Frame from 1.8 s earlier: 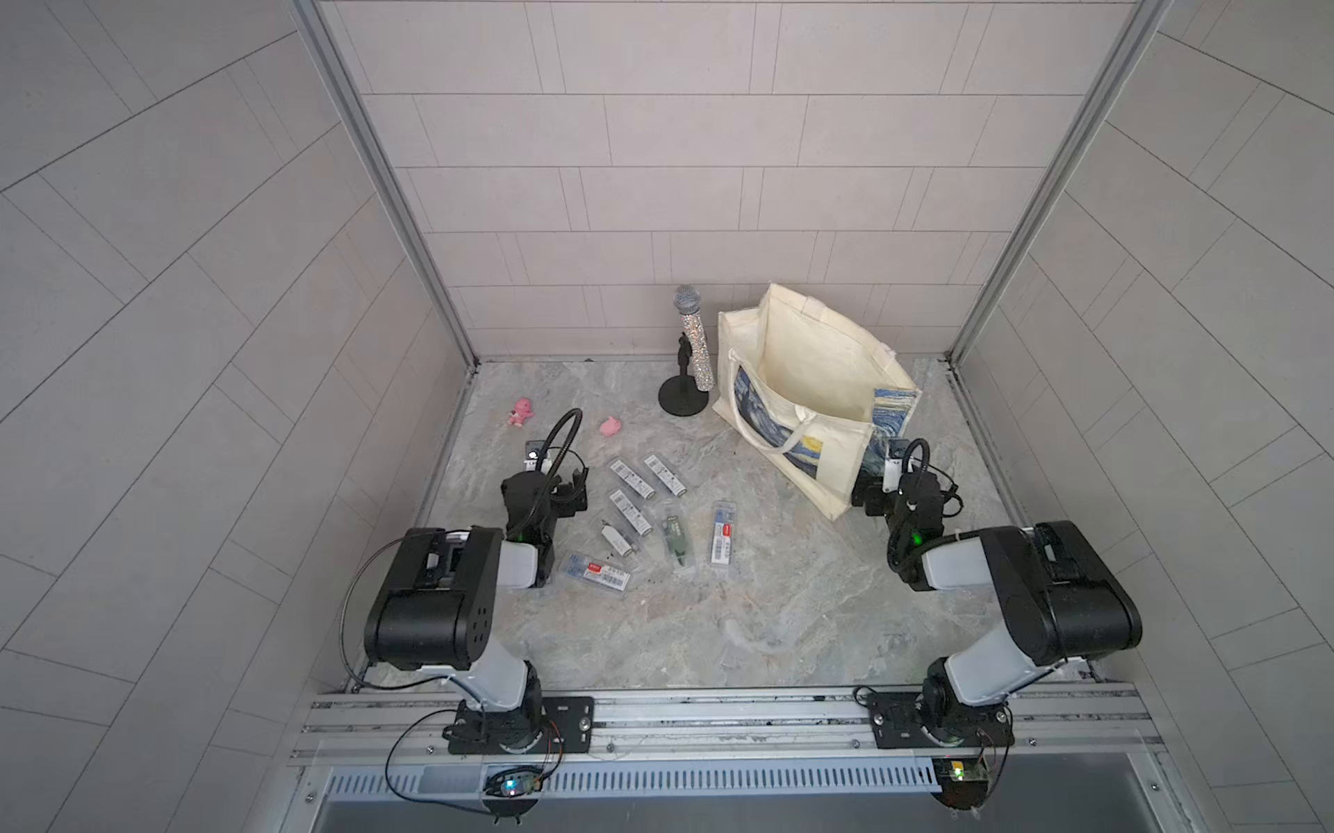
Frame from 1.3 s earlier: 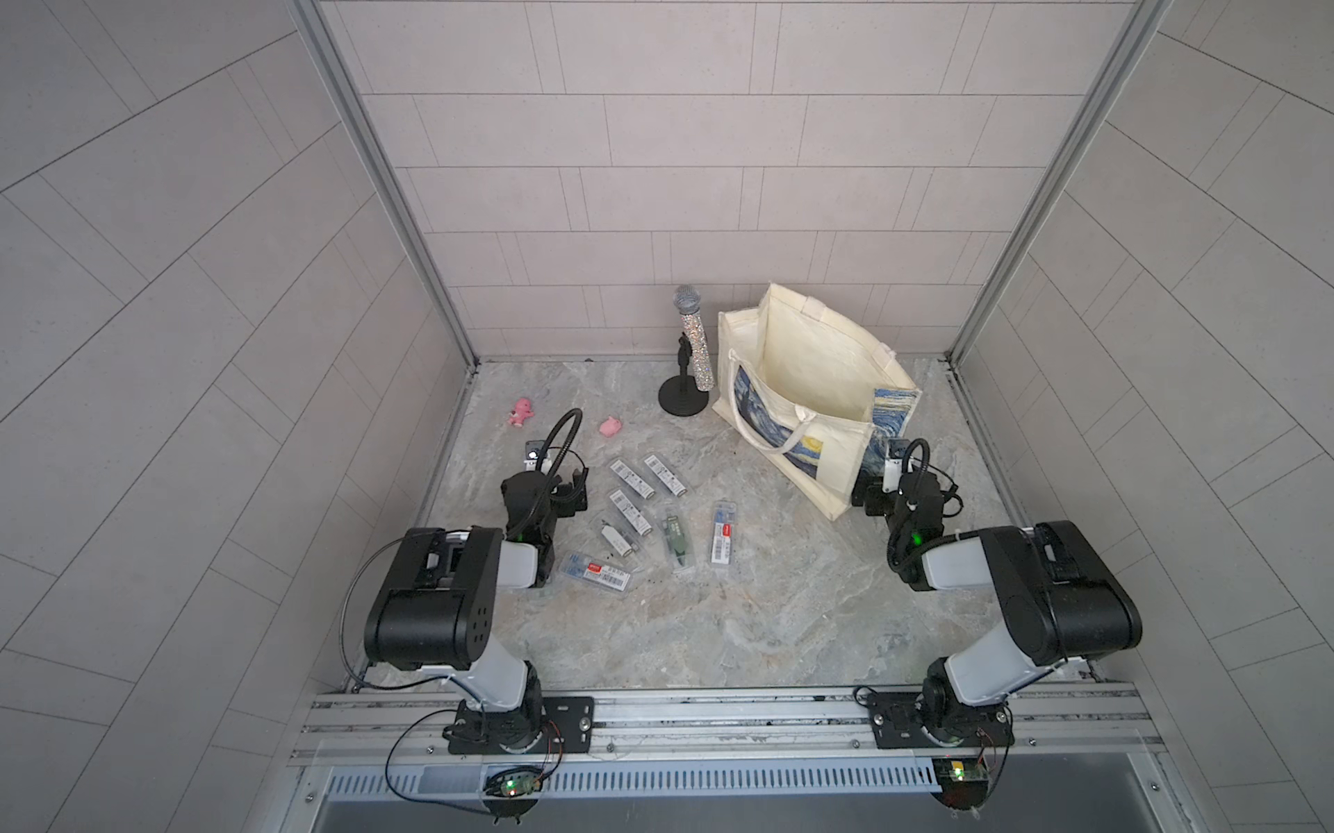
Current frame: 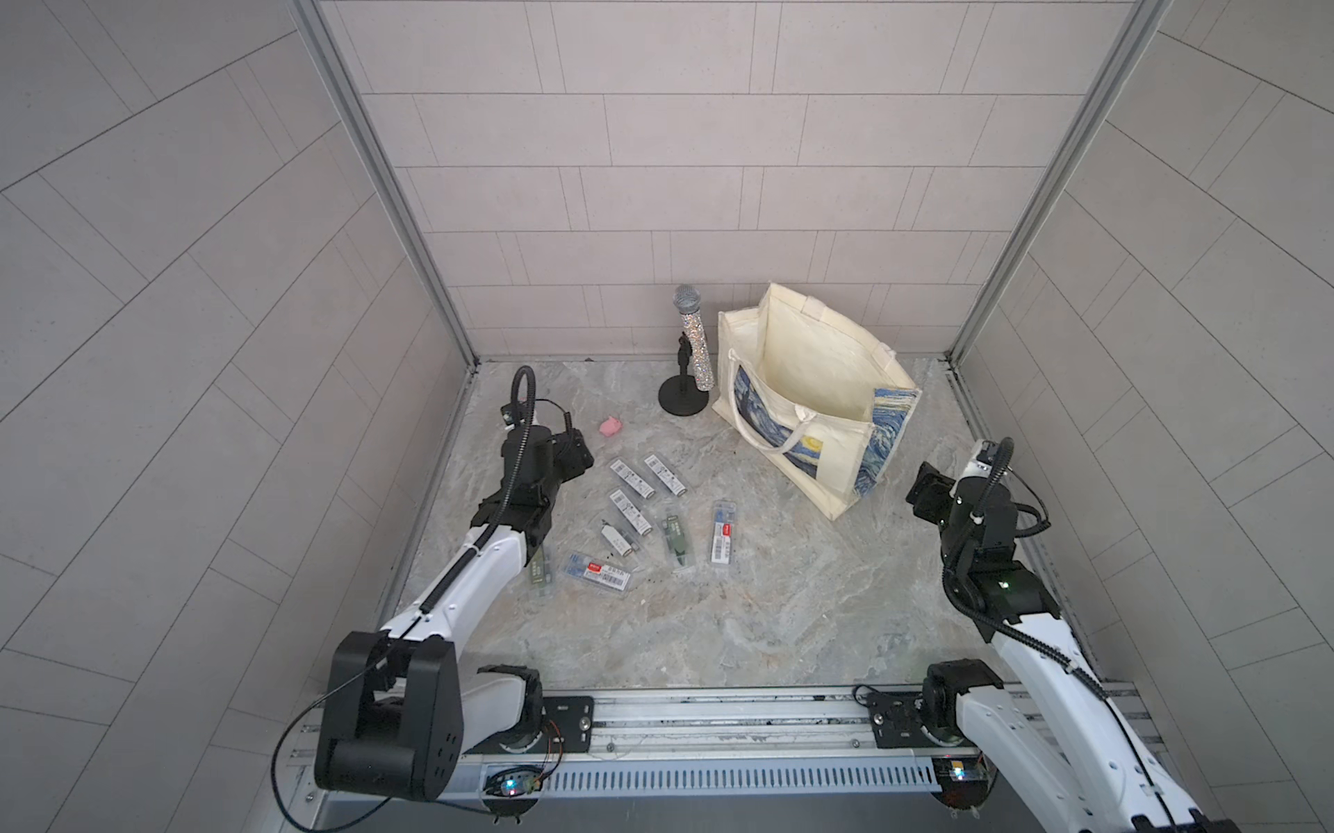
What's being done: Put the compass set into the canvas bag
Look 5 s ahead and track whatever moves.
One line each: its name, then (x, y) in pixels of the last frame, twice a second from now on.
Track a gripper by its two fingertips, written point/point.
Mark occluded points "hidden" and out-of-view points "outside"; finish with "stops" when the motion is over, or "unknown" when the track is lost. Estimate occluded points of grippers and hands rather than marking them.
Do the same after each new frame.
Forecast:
clear compass case with red and blue label 1: (721, 533) (721, 533) (721, 533) hidden hidden hidden hidden (723, 498) (756, 432) (799, 340) hidden
left gripper: (552, 431)/(581, 435) (621, 446)/(642, 456) (665, 458)/(680, 466) (646, 452)/(665, 464) (637, 451)/(658, 464) stops
right gripper: (921, 464)/(946, 473) (859, 516)/(880, 514) (755, 533)/(784, 523) (720, 539)/(752, 530) (708, 541)/(738, 534) (710, 541)/(734, 535) (713, 535)/(733, 529) (719, 520)/(738, 513) (753, 450)/(772, 443) (794, 358)/(813, 352) (790, 365)/(809, 359)

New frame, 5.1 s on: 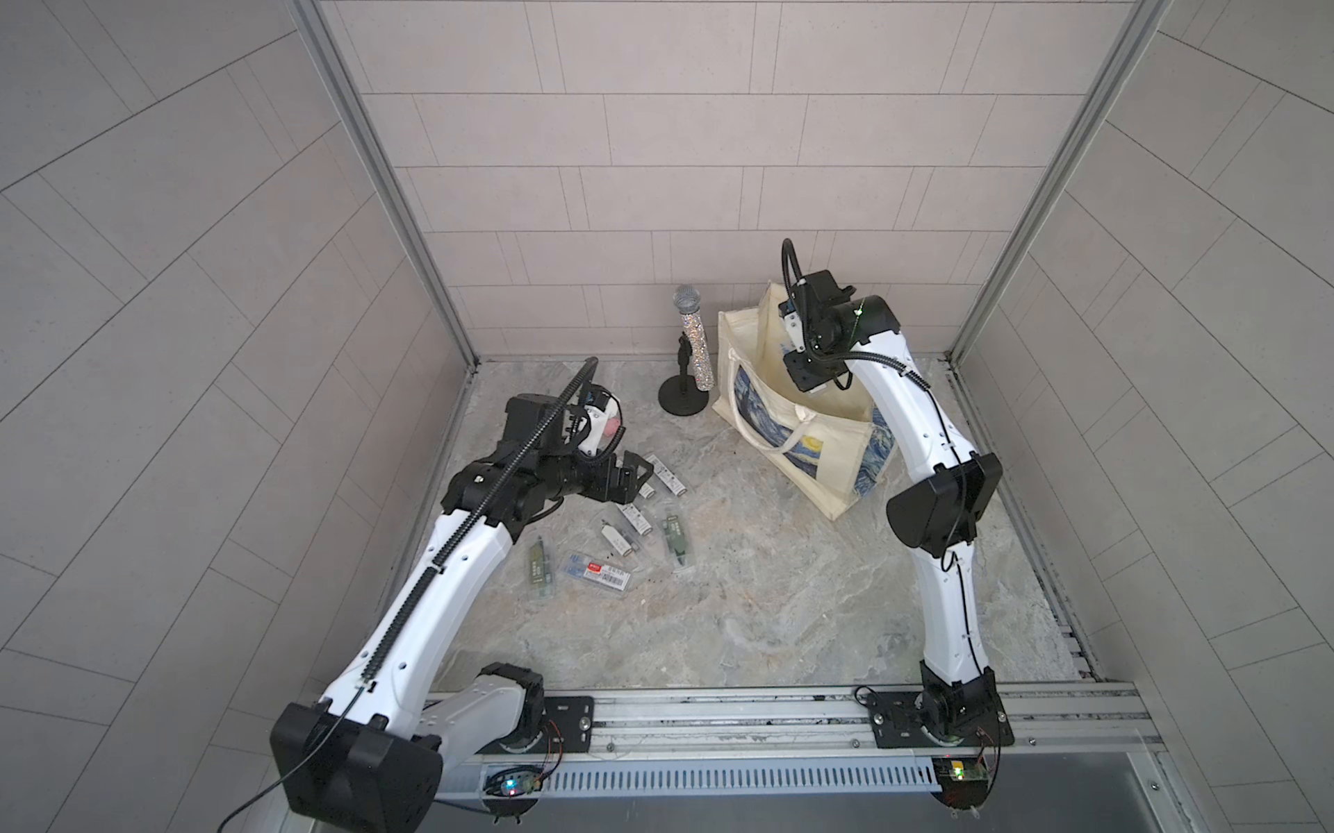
left gripper: (634, 454)/(654, 469) (634, 454)/(654, 469) (634, 454)/(654, 469) (634, 454)/(654, 469) (631, 453)/(652, 467) (618, 446)/(637, 461) (604, 439)/(623, 454) (584, 445)/(602, 456) (563, 451)/(582, 458) stops
right gripper: (790, 369)/(809, 362) (786, 387)/(805, 381) (787, 393)/(808, 386) (787, 399)/(812, 392) (784, 405)/(811, 397) (764, 411)/(792, 401) (744, 416)/(773, 406) (705, 479)/(735, 468) (666, 541)/(698, 529) (660, 551)/(688, 540) (662, 548)/(685, 538)

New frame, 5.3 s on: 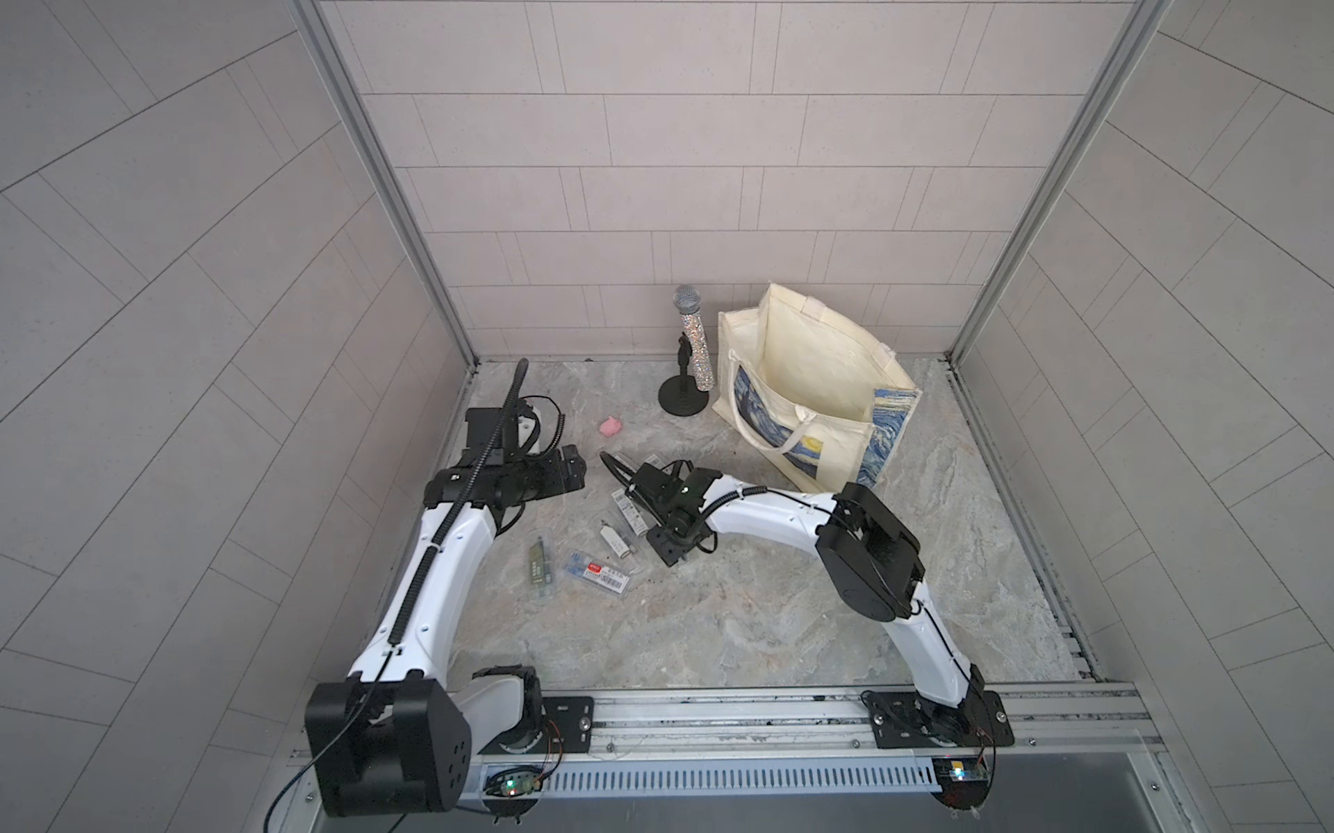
clear case with green compass 1: (675, 541) (712, 489) (748, 437) (780, 393) (793, 382) (806, 371) (808, 375) (807, 382) (807, 389) hidden hidden
right gripper: (663, 546)/(684, 537) (699, 491)/(719, 483) (734, 437)/(755, 429) (766, 391)/(786, 383) (780, 380)/(799, 372) (793, 369)/(812, 360) (795, 372)/(814, 364) (794, 379)/(812, 370) (792, 385)/(811, 377) (791, 396)/(809, 387) (790, 401)/(809, 393)

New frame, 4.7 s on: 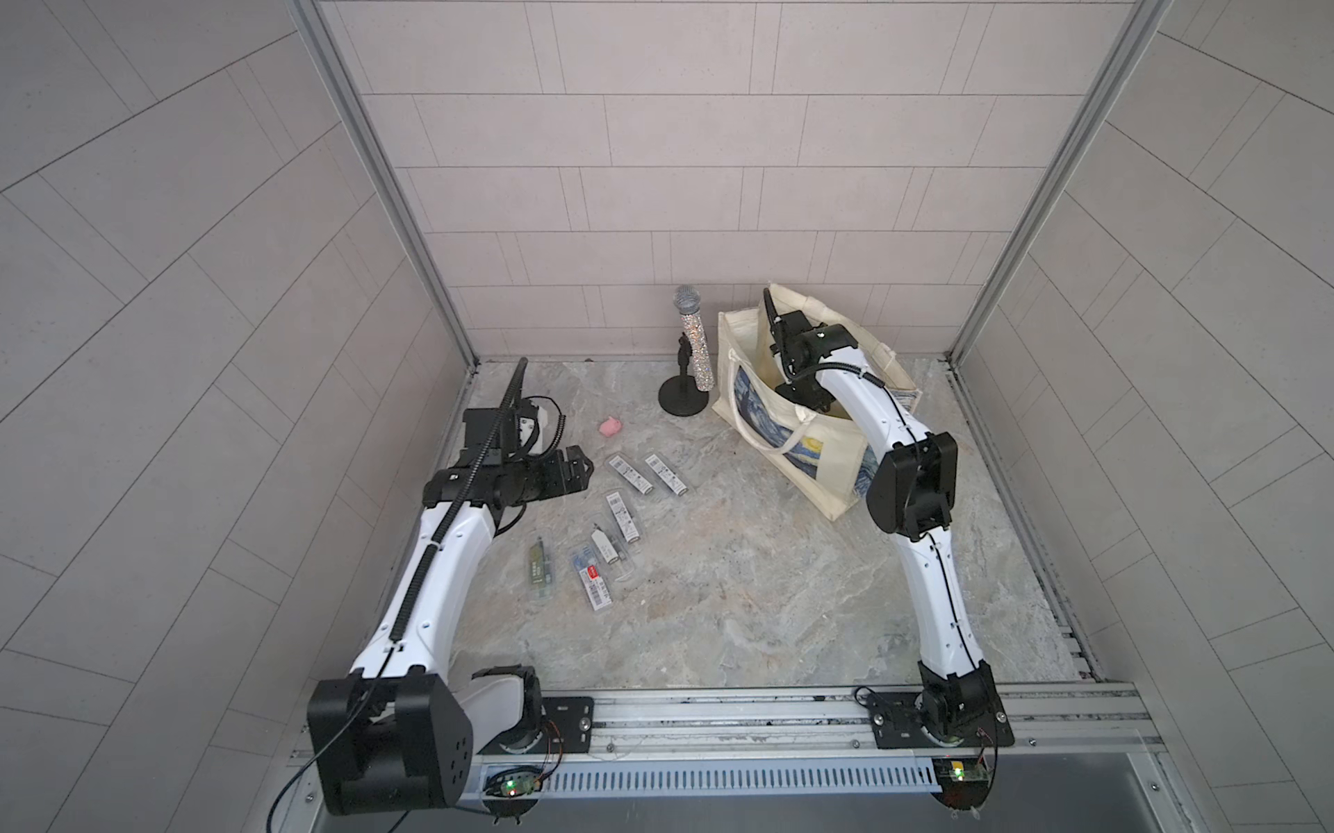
left gripper: (573, 448)/(592, 464) (573, 448)/(592, 464) (573, 448)/(592, 464) (573, 448)/(592, 464) (571, 448)/(591, 463) (547, 464)/(571, 467) (523, 520)/(556, 508) (521, 559)/(556, 542) (528, 562)/(553, 549) (535, 552)/(553, 541) (540, 537)/(559, 526)
right gripper: (790, 400)/(809, 392) (790, 402)/(809, 394) (790, 410)/(813, 400) (788, 406)/(816, 395) (790, 390)/(820, 380) (810, 375)/(837, 364) (817, 369)/(842, 359) (815, 367)/(837, 357) (815, 367)/(836, 356) (813, 367)/(833, 356) (803, 370)/(821, 361)

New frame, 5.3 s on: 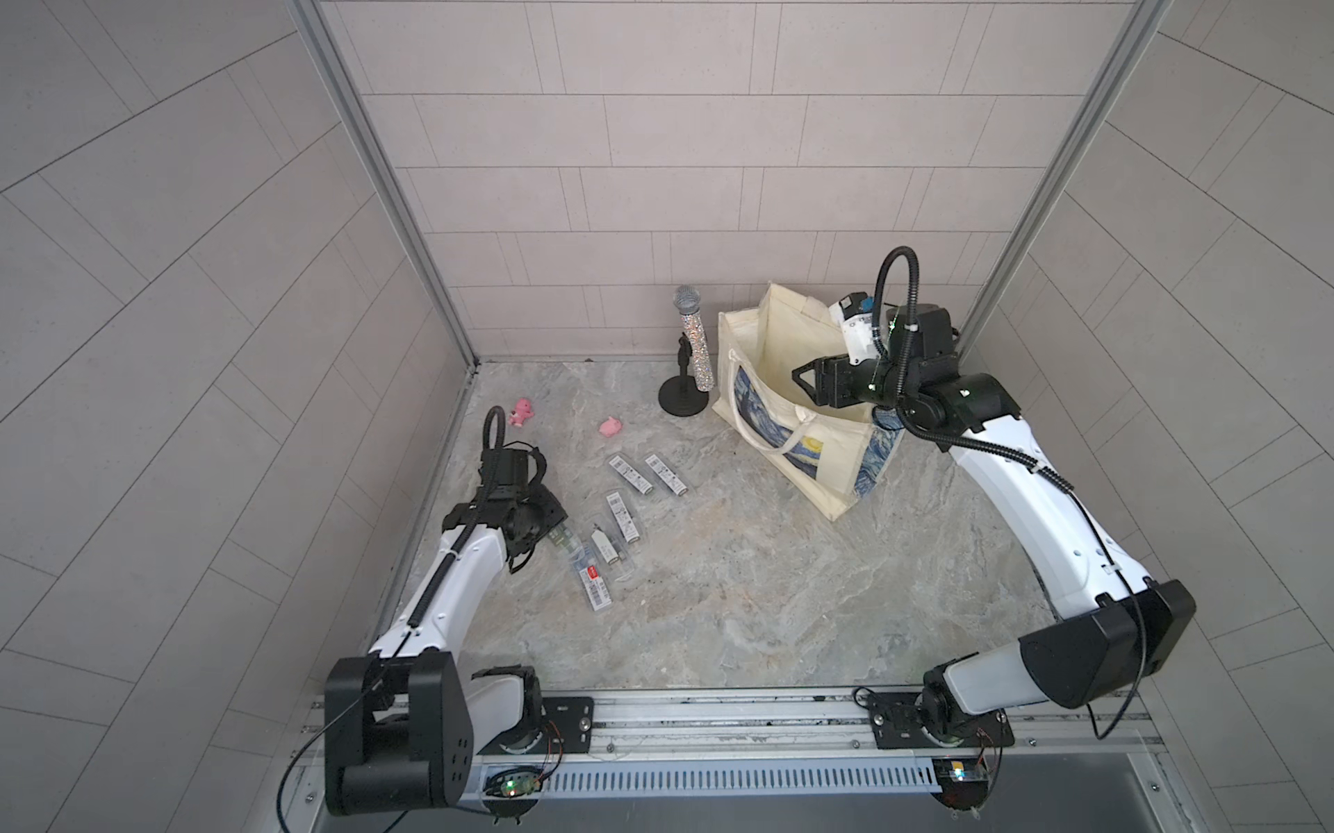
clear case with green compass 2: (559, 535) (584, 477) (630, 429) (640, 414) (641, 408) (643, 406) (653, 401) (703, 356) (769, 312) (789, 337) (787, 350)
left gripper: (544, 527)/(563, 514) (568, 467)/(582, 453) (620, 424)/(632, 411) (633, 410)/(646, 397) (635, 406)/(647, 393) (635, 404)/(648, 392) (632, 403)/(643, 387) (630, 404)/(642, 397) (632, 414)/(653, 427) (631, 423)/(652, 438) (625, 425)/(645, 439)
right gripper: (792, 375)/(809, 369) (737, 416)/(754, 409) (695, 444)/(709, 434) (661, 444)/(674, 432) (650, 446)/(666, 431) (650, 447)/(665, 432) (662, 441)/(676, 428) (711, 398)/(726, 386) (774, 352)/(791, 340) (793, 364)/(810, 354) (787, 370)/(805, 362)

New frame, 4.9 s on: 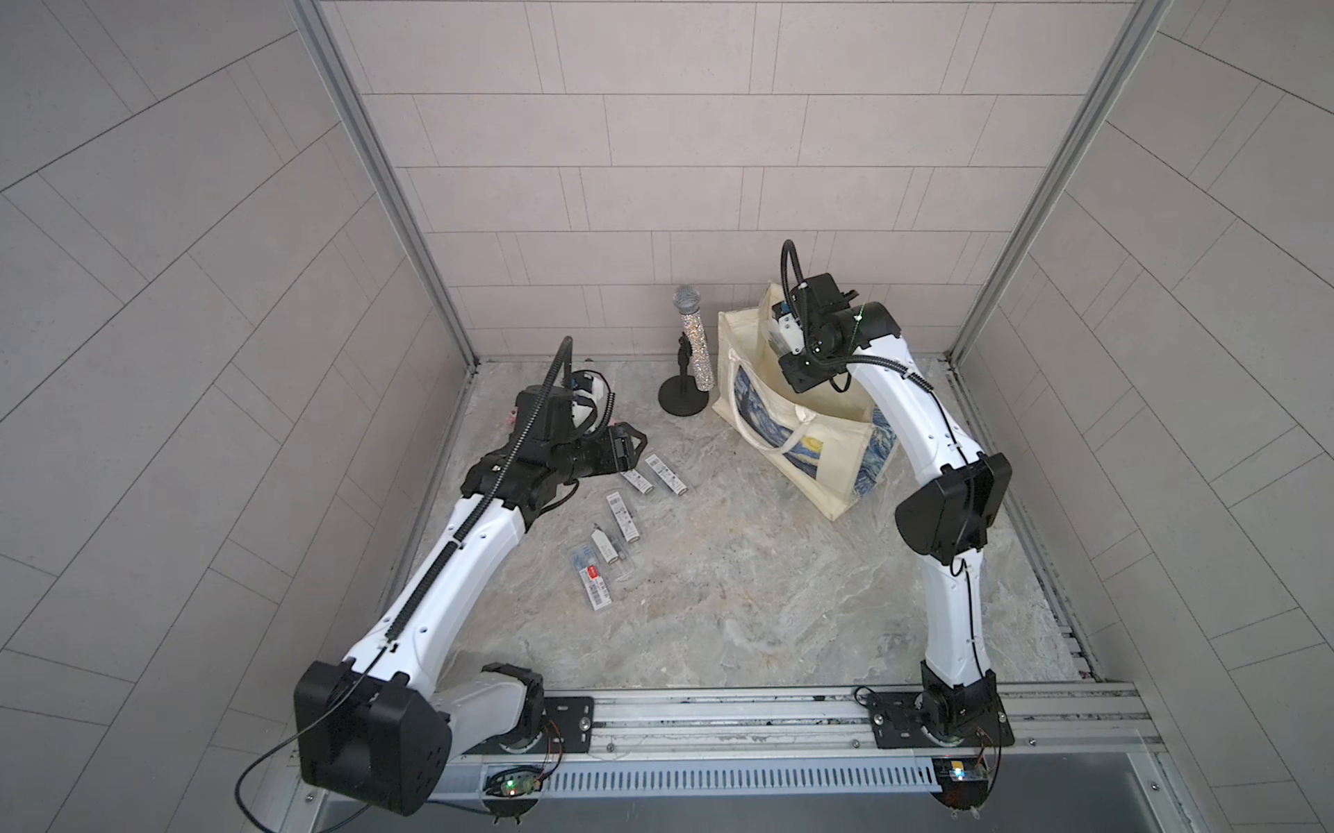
left gripper: (625, 425)/(646, 439) (622, 426)/(643, 440) (621, 427)/(642, 441) (621, 428)/(642, 442) (621, 430)/(642, 444) (621, 431)/(642, 446) (619, 433)/(639, 447) (611, 437)/(630, 452) (573, 498)/(598, 496) (569, 556)/(600, 546) (571, 575)/(604, 563)
right gripper: (786, 369)/(805, 360) (788, 379)/(807, 370) (788, 392)/(807, 383) (787, 399)/(810, 389) (788, 396)/(816, 383) (792, 381)/(819, 369) (806, 357)/(833, 348) (796, 379)/(825, 369) (736, 483)/(759, 469) stops

